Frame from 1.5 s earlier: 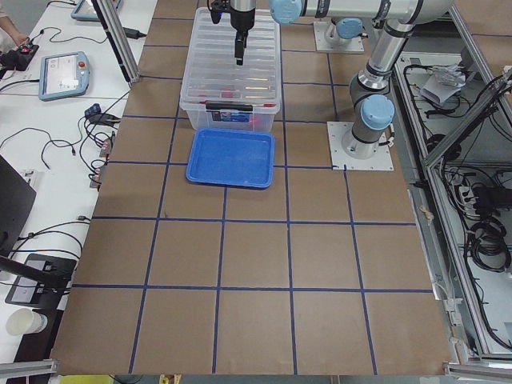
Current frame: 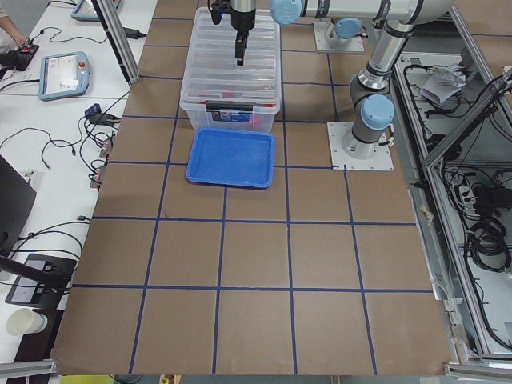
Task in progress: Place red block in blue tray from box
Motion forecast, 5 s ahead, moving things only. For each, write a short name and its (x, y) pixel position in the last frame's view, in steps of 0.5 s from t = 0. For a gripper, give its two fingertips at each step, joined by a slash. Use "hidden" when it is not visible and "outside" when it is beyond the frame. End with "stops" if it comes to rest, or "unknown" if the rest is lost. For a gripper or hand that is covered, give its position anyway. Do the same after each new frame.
clear plastic box lid: (233, 58) (234, 48) (235, 38) (236, 30) (236, 27) (236, 25) stops
black robot gripper: (240, 66)/(240, 60) (243, 66)/(243, 61) (246, 67)/(246, 62) (248, 69)/(247, 63) (242, 74)/(242, 68) (238, 81)/(238, 75) (238, 86)/(238, 81) (238, 91)/(238, 85) (240, 96)/(240, 89) (243, 101)/(243, 95) (247, 107)/(247, 100)

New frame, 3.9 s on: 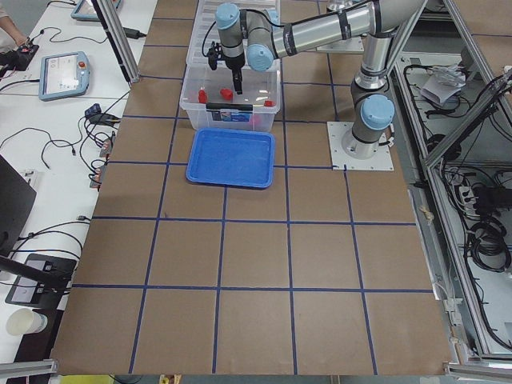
red block: hidden hidden hidden hidden hidden hidden hidden hidden (232, 93) (224, 103) (217, 122)
black robot gripper: (239, 94)/(239, 88) (243, 100)/(243, 93) (246, 105)/(246, 99) (248, 111)/(248, 104) (246, 116)/(246, 110) (245, 118)/(245, 112) (244, 118)/(244, 113) (244, 118)/(244, 113) (238, 102)/(238, 98) (227, 106)/(227, 102) (220, 126)/(220, 121)

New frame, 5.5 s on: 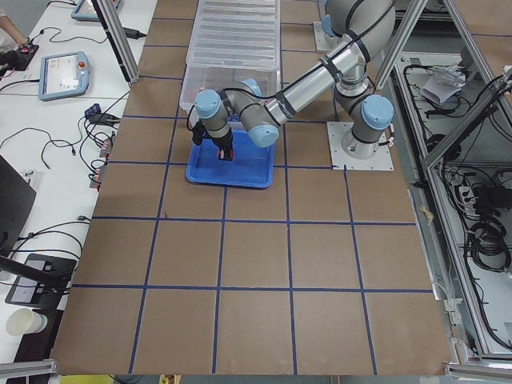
clear plastic box lid: (237, 22) (237, 22) (237, 22) (237, 22) (237, 23) (236, 32) (235, 41) (234, 47) (233, 53) (233, 56) (233, 57)
red block: (225, 154) (231, 157) (235, 159) stops
black robot gripper: (228, 159)/(228, 154) (231, 162)/(231, 155) (229, 153)/(230, 146) (217, 122)/(217, 114) (222, 83)/(223, 77) (224, 78)/(225, 72) (227, 74)/(227, 67) stops

